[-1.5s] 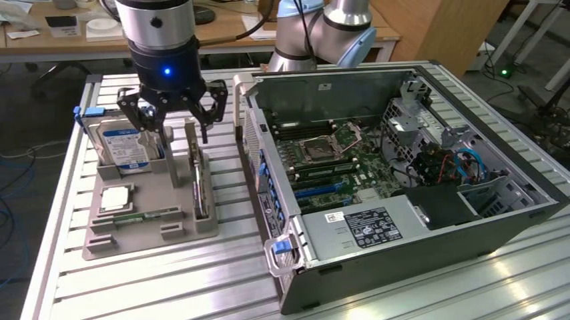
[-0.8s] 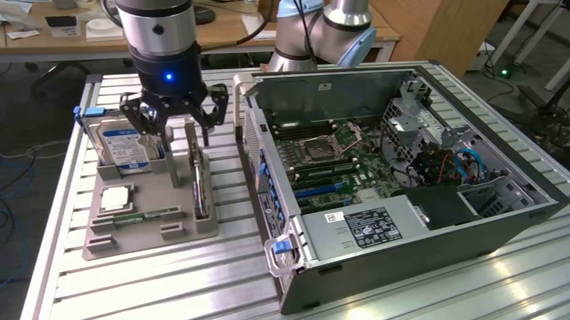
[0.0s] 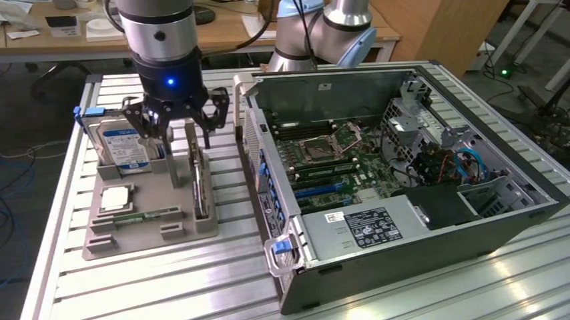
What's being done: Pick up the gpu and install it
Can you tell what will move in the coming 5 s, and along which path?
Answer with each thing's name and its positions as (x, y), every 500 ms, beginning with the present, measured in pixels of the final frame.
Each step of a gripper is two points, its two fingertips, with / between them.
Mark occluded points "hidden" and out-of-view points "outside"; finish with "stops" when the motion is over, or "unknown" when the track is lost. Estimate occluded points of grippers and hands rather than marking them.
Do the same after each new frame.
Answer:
gripper: (205, 146)/(170, 150) (205, 147)/(171, 152) (206, 149)/(171, 154) (206, 151)/(171, 156) (206, 153)/(172, 157) (207, 156)/(173, 160) (207, 159)/(173, 163) (208, 162)/(174, 167) (209, 164)/(176, 170) stops

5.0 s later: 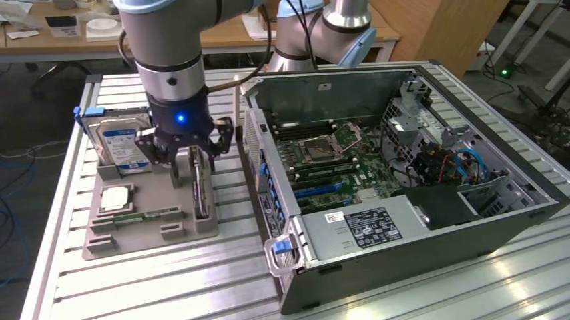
gripper: (210, 168)/(178, 173) (211, 170)/(178, 175) (211, 172)/(179, 178) (211, 175)/(179, 180) (212, 178)/(180, 183) (212, 181)/(181, 186) (213, 183)/(182, 188) stops

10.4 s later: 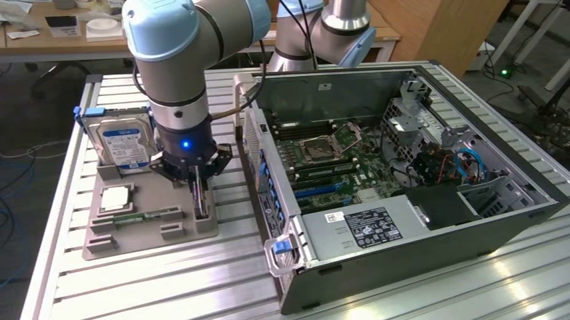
graphics card: (199, 181) (198, 181) (198, 181) (198, 181) (198, 181) (198, 181) (198, 181) (197, 179) (196, 175) (194, 167) (193, 159)
gripper: (204, 187)/(193, 189) (204, 188)/(193, 189) (203, 188)/(193, 189) (204, 188)/(193, 189) (204, 188)/(193, 189) (204, 188)/(193, 189) (204, 188)/(193, 189) (204, 187)/(193, 188) (203, 181)/(192, 182) (202, 173)/(191, 175) (200, 165)/(189, 166)

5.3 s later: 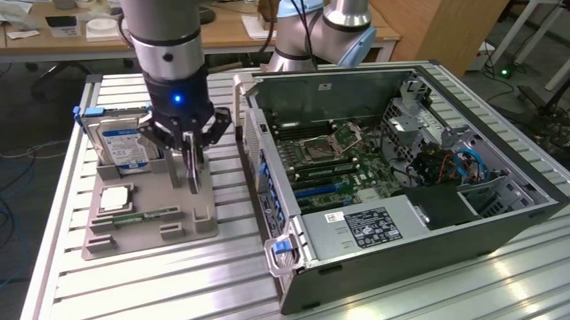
graphics card: (191, 154) (190, 144) (189, 134) (187, 124) (185, 112) (183, 102) (182, 95) (186, 93) (191, 92) (204, 92) (215, 91)
gripper: (200, 160)/(188, 161) (198, 150)/(186, 152) (197, 140)/(185, 142) (195, 130)/(183, 131) (194, 118)/(181, 119) (192, 107)/(178, 108) (191, 101)/(177, 102) (193, 100)/(179, 101) (200, 100)/(187, 101) (210, 99)/(197, 100) (222, 98)/(209, 99)

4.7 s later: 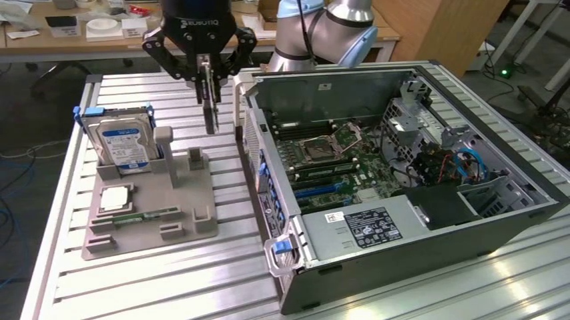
graphics card: (208, 92) (219, 90) (230, 89) (239, 89) (248, 88) (257, 88) (267, 87) (280, 87) (293, 86) (305, 85) (315, 85)
gripper: (215, 99)/(202, 100) (225, 98)/(212, 99) (235, 97)/(222, 98) (243, 96)/(230, 97) (250, 96)/(237, 97) (258, 95)/(246, 96) (267, 94)/(255, 95) (277, 94)/(265, 94) (290, 92)/(278, 93) (303, 91)/(291, 92) (311, 91)/(300, 91)

